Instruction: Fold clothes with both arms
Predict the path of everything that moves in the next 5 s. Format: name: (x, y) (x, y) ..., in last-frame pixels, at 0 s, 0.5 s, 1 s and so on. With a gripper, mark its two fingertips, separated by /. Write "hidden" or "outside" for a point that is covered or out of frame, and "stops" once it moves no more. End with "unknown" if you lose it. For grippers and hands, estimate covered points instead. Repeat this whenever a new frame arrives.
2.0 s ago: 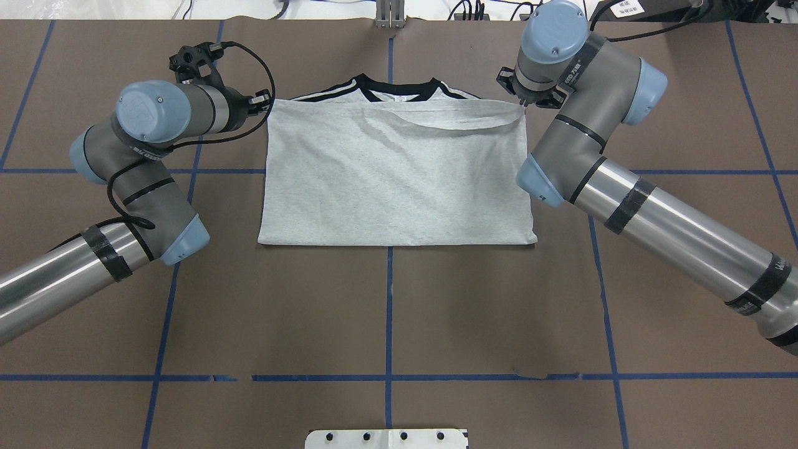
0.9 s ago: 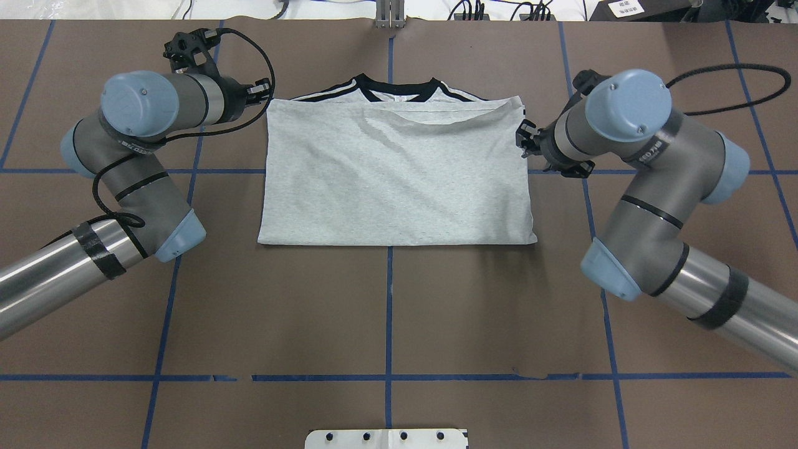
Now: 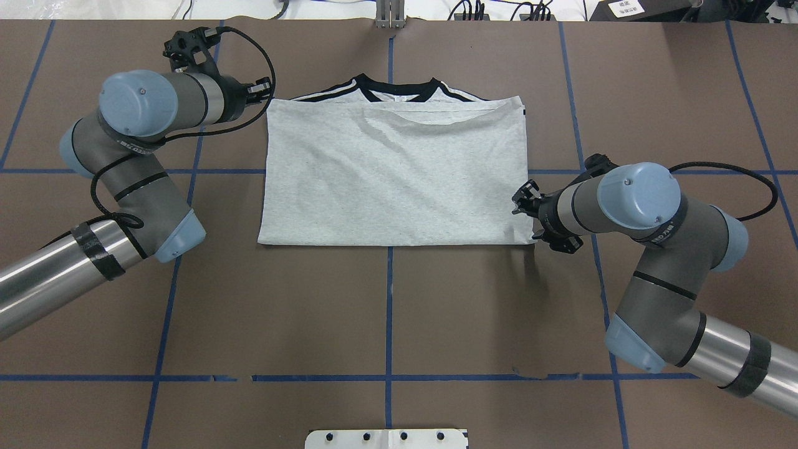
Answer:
grey shirt with black trim: (397, 167) (397, 167) (397, 167) (397, 167) (410, 188) (430, 224) (468, 303) (476, 318) stops
robot's left gripper: (260, 98)/(272, 94) (260, 98)/(272, 94) (260, 98)/(272, 94) (261, 97)/(272, 93) (263, 94)/(275, 90) (270, 103)/(283, 97) (287, 142)/(301, 134) (298, 220)/(315, 206) (296, 284)/(319, 267) (292, 319)/(316, 303) (295, 322)/(317, 308)
robot's right gripper: (516, 211)/(535, 234) (519, 212)/(539, 238) (519, 217)/(537, 242) (527, 229)/(528, 230) (541, 240)/(542, 241) (541, 323)/(543, 324) outside outside (533, 338)/(576, 376) (505, 248)/(544, 280) (500, 221)/(539, 253)

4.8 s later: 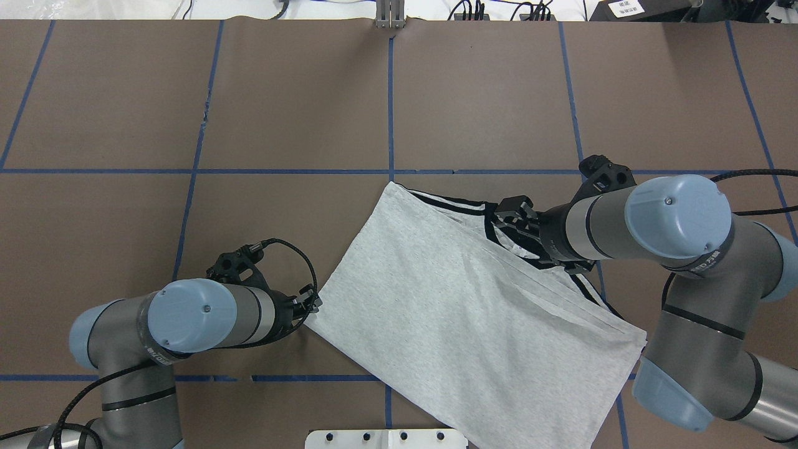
grey shirt with black trim: (478, 321) (478, 321) (477, 320) (438, 297) (385, 242) (370, 224) (368, 221) stops
robot's left gripper: (292, 322)/(315, 307) (298, 322)/(317, 310) (301, 314)/(302, 313) (279, 247)/(280, 247) (277, 114)/(278, 113) (291, 77)/(294, 76) (288, 101)/(309, 90) (280, 103)/(302, 92) (274, 105)/(297, 94) (267, 102)/(290, 91) (264, 103)/(286, 92)
robot's right gripper: (500, 224)/(540, 256) (500, 220)/(540, 251) (499, 219)/(538, 250) (494, 213)/(533, 244) (490, 210)/(528, 240) (477, 204)/(515, 235) (440, 213)/(481, 239) (412, 260)/(462, 263) (403, 280)/(450, 271) (440, 291)/(484, 278) (449, 287)/(497, 276)

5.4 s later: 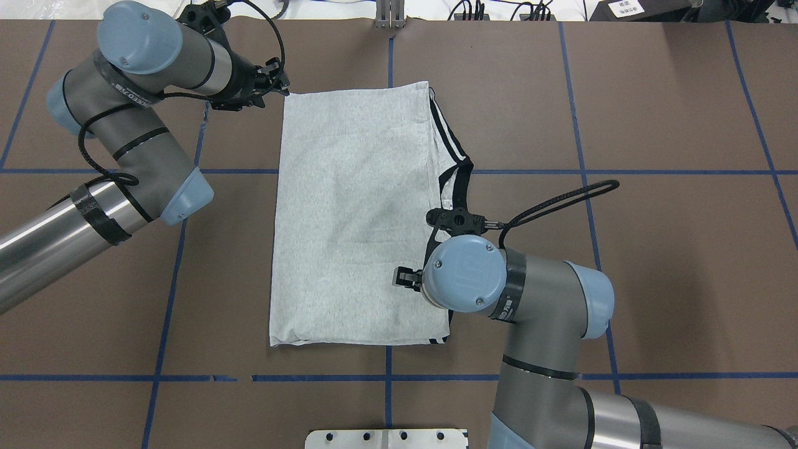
grey shirt with black trim: (367, 217) (367, 217) (367, 217) (367, 217) (367, 218) (368, 218) (370, 224) (378, 243) (380, 253) stops
robot's left gripper: (264, 102)/(286, 92) (262, 103)/(284, 93) (262, 103)/(284, 92) (260, 103)/(282, 92) (256, 102)/(279, 91) (254, 101)/(277, 90) (252, 104)/(275, 92) (268, 164)/(291, 148) (280, 287)/(304, 266) (282, 374)/(308, 350) (282, 397)/(306, 376)
robot's right gripper: (414, 283)/(462, 290) (396, 295)/(437, 321) (401, 311)/(441, 337) (405, 314)/(439, 339) (412, 318)/(435, 334) (420, 323)/(424, 326) (422, 321)/(426, 324) (436, 344)/(441, 347) (436, 358)/(440, 361) stops

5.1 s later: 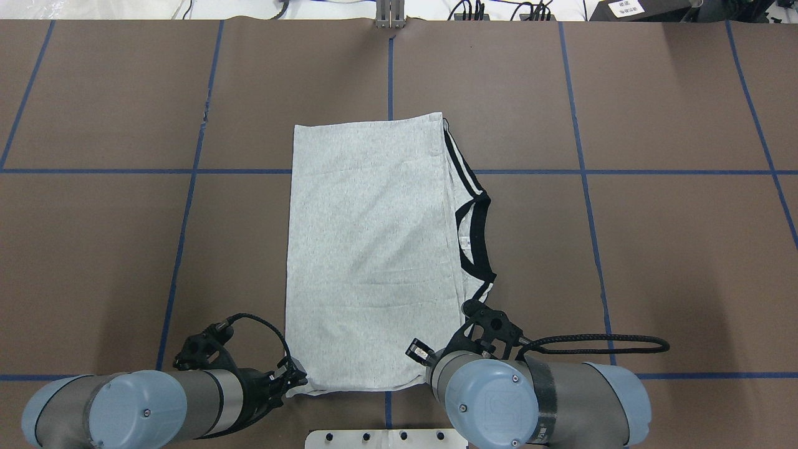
grey shirt with black trim: (380, 257) (381, 257) (381, 258) (384, 263) (386, 270) (388, 261) (388, 235) (388, 225) (387, 221) (385, 218) (386, 213)
robot's left gripper: (281, 398)/(305, 378) (286, 396)/(300, 383) (295, 387)/(296, 386) (300, 400)/(301, 399) (306, 408)/(307, 407) (318, 321)/(319, 320) (300, 248)/(301, 247) (299, 223)/(300, 223) (298, 202)/(299, 201) (293, 176)/(294, 175) (297, 166)/(298, 165)
robot's right gripper: (435, 362)/(440, 365) (435, 362)/(439, 365) (435, 361)/(440, 364) (447, 387)/(452, 390) (454, 388)/(459, 392) (451, 315)/(455, 319) (443, 253)/(447, 257) (437, 212)/(440, 216) (426, 185)/(429, 189) (417, 165)/(420, 169) (421, 160)/(424, 164)

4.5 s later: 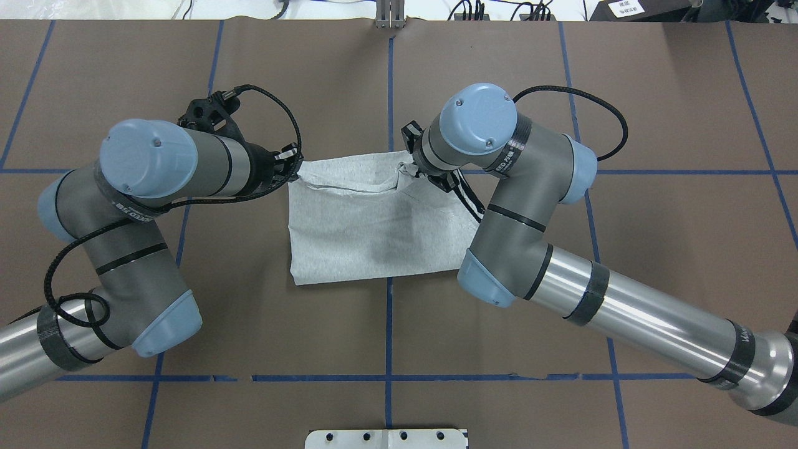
grey shirt with black trim: (385, 218) (386, 212) (386, 207) (387, 202) stops
robot's left gripper: (293, 175)/(294, 175) (298, 164)/(299, 164) (303, 141)/(304, 141) (299, 134)/(300, 133) (301, 133)/(302, 132) (270, 114)/(291, 102) (226, 110)/(249, 106) (122, 91)/(144, 96) outside/(24, 71) outside outside
robot's right gripper: (417, 165)/(420, 169) (421, 160)/(424, 164) (420, 156)/(423, 160) (430, 158)/(433, 162) (434, 150)/(449, 170) (452, 122)/(483, 154) (505, 113)/(543, 136) (620, 112)/(664, 121) (729, 114)/(774, 115) outside outside

